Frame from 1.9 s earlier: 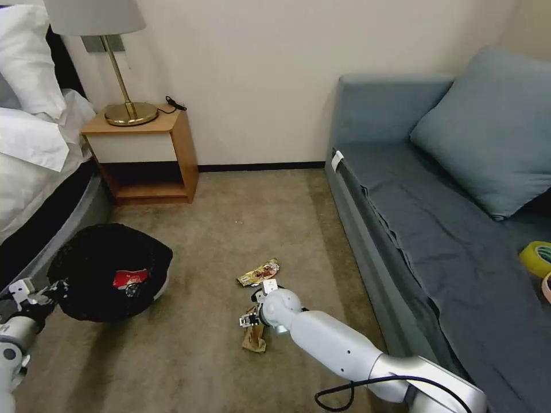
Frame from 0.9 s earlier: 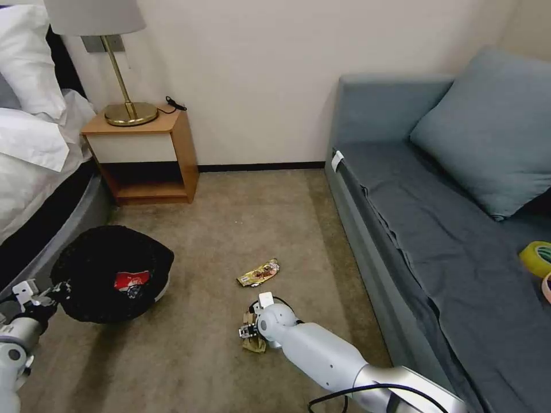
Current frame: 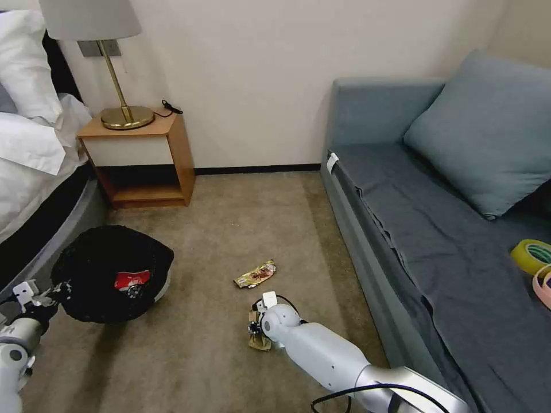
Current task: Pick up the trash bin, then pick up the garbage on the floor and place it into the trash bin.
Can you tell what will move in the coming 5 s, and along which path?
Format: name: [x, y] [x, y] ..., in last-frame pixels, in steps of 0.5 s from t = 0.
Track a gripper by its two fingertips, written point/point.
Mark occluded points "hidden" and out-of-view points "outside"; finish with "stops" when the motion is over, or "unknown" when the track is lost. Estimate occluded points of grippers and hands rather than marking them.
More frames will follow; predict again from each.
trash bin with black liner: [113, 274] [114, 274] [115, 275] [117, 276] [119, 278] [121, 281] [121, 278] [121, 276] [121, 275] [118, 280] [114, 285]
crumpled brown paper: [260, 328] [269, 323] [262, 272] [182, 200] [102, 228] [133, 254] [131, 266] [130, 277] [128, 288] [125, 294] [121, 299]
robot's left gripper: [73, 276]/[74, 275] [73, 276]/[74, 275] [76, 277]/[76, 276] [78, 275]/[79, 275] [80, 278]/[80, 277] [86, 281]/[86, 280] [89, 279]/[89, 278] [91, 276]/[91, 275] [83, 273]/[83, 273] [81, 287]/[82, 286] [72, 289]/[73, 288]
robot's right gripper: [268, 329]/[253, 332] [266, 324]/[265, 325] [257, 280]/[257, 280] [181, 199]/[181, 199] [108, 246]/[108, 247] [141, 263]/[141, 263] [141, 260]/[132, 270] [148, 249]/[124, 274] [155, 197]/[121, 222] [212, 144]/[173, 165] [277, 163]/[238, 178]

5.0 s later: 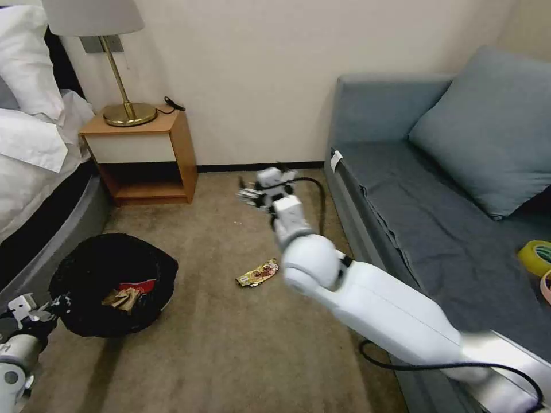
yellow snack wrapper: [257, 274] [257, 274] [257, 274] [257, 274] [257, 274] [257, 274] [257, 274] [257, 274] [257, 279] [256, 285] [256, 293]
robot's left gripper: [72, 289]/[73, 288] [77, 284]/[78, 283] [83, 282]/[84, 281] [84, 280]/[84, 280] [83, 282]/[84, 281] [80, 283]/[81, 282] [78, 283]/[79, 283] [77, 282]/[78, 281] [77, 280]/[77, 279] [82, 279]/[83, 279] [76, 278]/[77, 278]
robot's right gripper: [277, 163]/[238, 178] [350, 183]/[310, 193] [390, 215]/[346, 221] [404, 238]/[358, 242] [400, 241]/[355, 244] [398, 242]/[353, 247] [398, 244]/[352, 248] [396, 244]/[351, 248] [395, 243]/[350, 248] [393, 245]/[349, 249] [386, 248]/[343, 253]

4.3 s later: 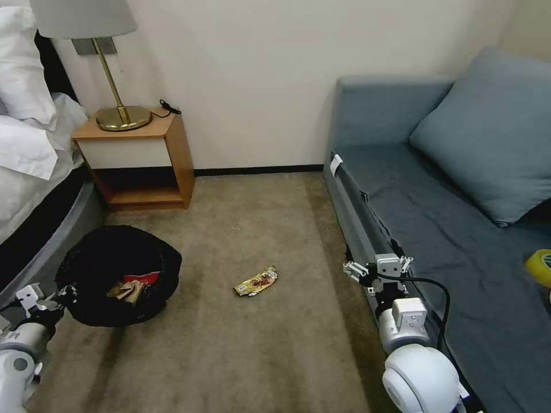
trash bin with black liner: [119, 275] [117, 275] [115, 275] [113, 275] [113, 275] [112, 276] [112, 280] [108, 283] [103, 286] [103, 289] [103, 294]
crumpled brown paper: [127, 291] [124, 291] [122, 291] [120, 291] [120, 290] [119, 292] [119, 296] [115, 298] [110, 299] [110, 302] [111, 306]
yellow snack wrapper: [257, 282] [256, 290] [256, 298] [256, 306] [256, 317] [255, 327] [255, 328] [255, 328] [255, 328] [255, 328] [258, 323]
red wrapper: [140, 280] [139, 279] [137, 279] [136, 279] [135, 278] [134, 279] [134, 282] [131, 284] [127, 285] [127, 287] [127, 291]
robot's left gripper: [78, 280]/[79, 279] [80, 278]/[81, 277] [72, 281]/[73, 281] [72, 280]/[73, 280] [72, 279]/[72, 279] [71, 282]/[72, 281] [72, 286]/[72, 285] [68, 280]/[69, 280] [60, 287]/[61, 287] [62, 290]/[63, 290] [60, 296]/[61, 295]
robot's right gripper: [393, 244]/[349, 248] [391, 247]/[347, 251] [385, 248]/[342, 253] [384, 248]/[341, 254] [375, 246]/[333, 253] [367, 224]/[327, 233] [309, 210]/[279, 228] [281, 245]/[256, 258] [268, 296]/[245, 303] [273, 314]/[251, 322] [278, 314]/[257, 321]

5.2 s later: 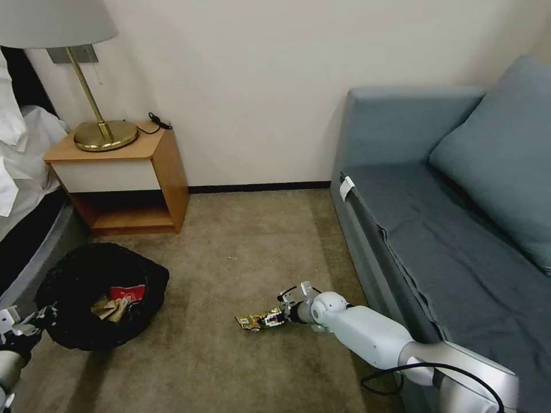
trash bin with black liner: [102, 296] [104, 298] [102, 298] [99, 298] [96, 299] [93, 299] [95, 299] [95, 299] [92, 300] stops
crumpled brown paper: [110, 308] [112, 310] [110, 310] [107, 311] [103, 312] [101, 312] stops
yellow snack wrapper: [260, 320] [244, 333] [241, 336] [241, 336] [241, 336] [241, 335] [241, 335] [240, 334] [234, 332] [231, 330] [229, 330]
red wrapper: [127, 293] [129, 295] [127, 294] [124, 295] [121, 295] [119, 296] stops
robot's left gripper: [60, 297]/[61, 296] [62, 299]/[63, 298] [59, 298]/[60, 298] [53, 300]/[54, 300] [50, 302]/[51, 301] [50, 301]/[51, 301] [53, 301]/[53, 300] [53, 300]/[54, 300] [50, 302]/[50, 301] stops
robot's right gripper: [282, 314]/[261, 322] [289, 308]/[268, 316] [268, 308]/[246, 316] [252, 324]/[229, 336] [243, 337]/[220, 351] [240, 340]/[217, 354] [255, 332]/[232, 345] [253, 340]/[231, 353] [244, 342]/[222, 355] [242, 341]/[221, 353] [238, 343]/[232, 347]

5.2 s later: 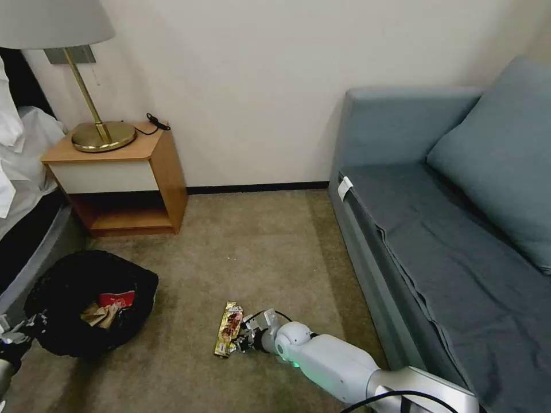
trash bin with black liner: [92, 303] [95, 300] [101, 295] [106, 294] [115, 295] [123, 295] [125, 292] [127, 293] [130, 295] [130, 298] [128, 301]
crumpled brown paper: [100, 315] [102, 312] [109, 307] [114, 306] [122, 307] [129, 306] [133, 303] [138, 305] [141, 308] [141, 308] hidden
yellow snack wrapper: [229, 330] [229, 325] [234, 307] [238, 284] [225, 246] [178, 225] [103, 241] [93, 273] [94, 288] [103, 301] [111, 313]
red wrapper: [117, 299] [120, 297] [125, 293] [130, 292] [138, 293] [145, 293] [147, 289] hidden hidden hidden hidden
robot's left gripper: [49, 304]/[50, 304] [53, 302]/[53, 301] [60, 296]/[60, 296] [66, 293]/[67, 293] [73, 295]/[74, 295] [86, 293]/[87, 293] [87, 289]/[87, 289] [95, 291]/[96, 291] [94, 296]/[95, 295] [95, 296]/[95, 296] [93, 300]/[93, 300]
robot's right gripper: [237, 344]/[234, 346] [236, 338]/[236, 338] [240, 312]/[240, 312] [245, 282]/[245, 282] [251, 247]/[251, 247] [181, 215]/[181, 215] [116, 242]/[116, 242] [100, 275]/[100, 275] [114, 289]/[114, 289] [121, 290]/[112, 297] [136, 273]/[109, 294]

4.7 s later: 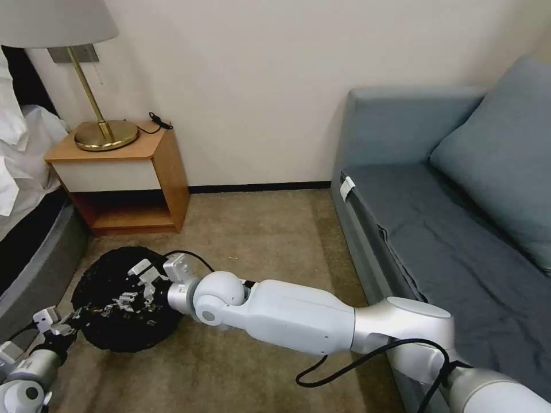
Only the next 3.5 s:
yellow snack wrapper: [108, 310] [113, 315] [114, 317] [115, 313] [121, 307] [127, 299] [128, 297] hidden
robot's left gripper: [94, 297]/[95, 297] [90, 306]/[91, 306] [87, 317]/[88, 317] [86, 321]/[87, 320] [72, 313]/[87, 301] [55, 310]/[91, 292] [68, 277]/[110, 268] [130, 271]/[173, 266]
robot's right gripper: [126, 287]/[110, 300] [138, 264]/[101, 292] [135, 259]/[92, 294] [170, 234]/[130, 263] [254, 205]/[220, 227] [320, 207]/[284, 221] [397, 213]/[352, 220] [448, 226]/[395, 228]

